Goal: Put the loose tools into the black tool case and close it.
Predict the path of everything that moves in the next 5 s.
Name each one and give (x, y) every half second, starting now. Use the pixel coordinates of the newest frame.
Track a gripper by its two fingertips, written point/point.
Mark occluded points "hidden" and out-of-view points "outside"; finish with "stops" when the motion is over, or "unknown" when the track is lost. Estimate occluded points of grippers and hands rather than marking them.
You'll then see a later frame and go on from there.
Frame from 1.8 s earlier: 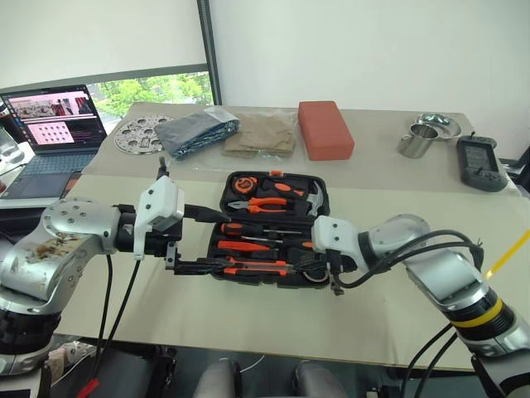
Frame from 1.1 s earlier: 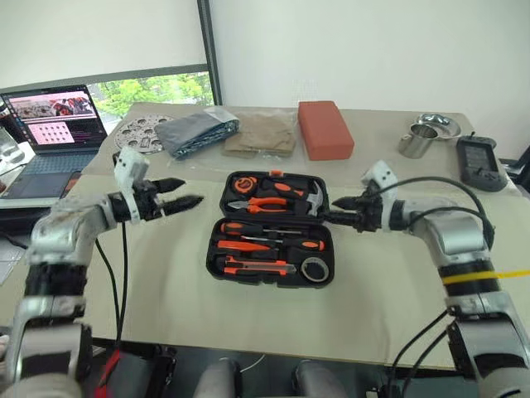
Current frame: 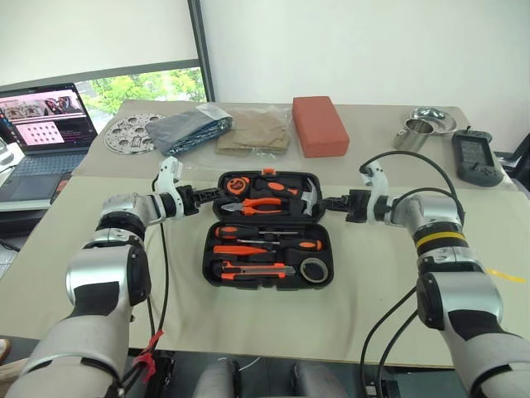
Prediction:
black tool case with orange latch: (269, 230) (268, 230) (272, 225) (268, 198) (267, 208) (264, 218) (262, 227) (260, 229) (260, 212) (263, 207) (265, 207)
left gripper: (224, 191)/(224, 194) (220, 194)/(221, 197) (220, 192)/(221, 195) (214, 163)/(215, 167) (210, 178)/(211, 182) (204, 170)/(211, 181) (197, 157)/(212, 176) (214, 158)/(228, 183) (241, 187)/(249, 214) (247, 194)/(254, 220) (248, 193)/(256, 219)
right gripper: (320, 201)/(320, 205) (319, 201)/(319, 205) (323, 198)/(323, 201) (328, 179)/(327, 182) (326, 194)/(325, 197) (328, 213)/(325, 224) (329, 232)/(324, 252) (315, 253)/(310, 270) (310, 226)/(308, 232) (307, 220)/(305, 222) (290, 231)/(287, 234)

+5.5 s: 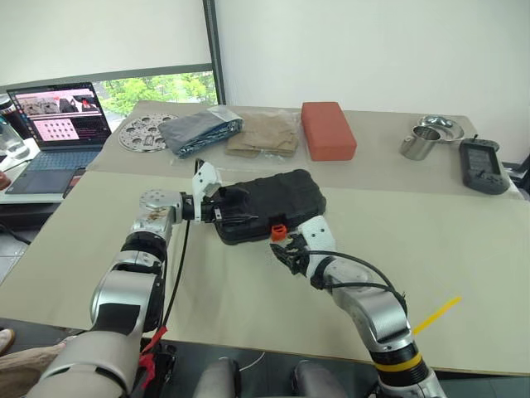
right gripper: (272, 243)/(270, 245) (282, 235)/(279, 238) (278, 238)/(276, 240) (273, 241)/(270, 243) (274, 238)/(271, 240) (275, 235)/(272, 238) (277, 233)/(274, 235) (276, 228)/(273, 231) (275, 225)/(272, 228) (284, 229)/(282, 231) (283, 224)/(280, 226)

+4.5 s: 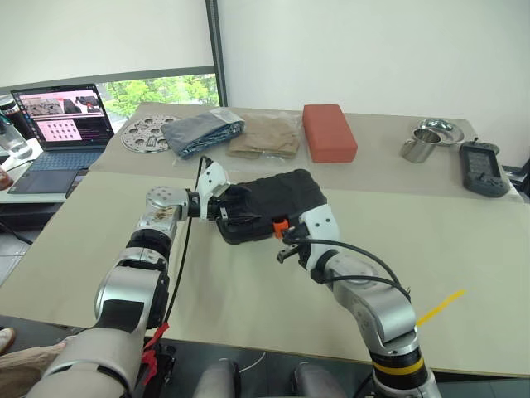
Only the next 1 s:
right gripper: (284, 229)/(282, 231) (283, 224)/(280, 226) (283, 218)/(279, 222)

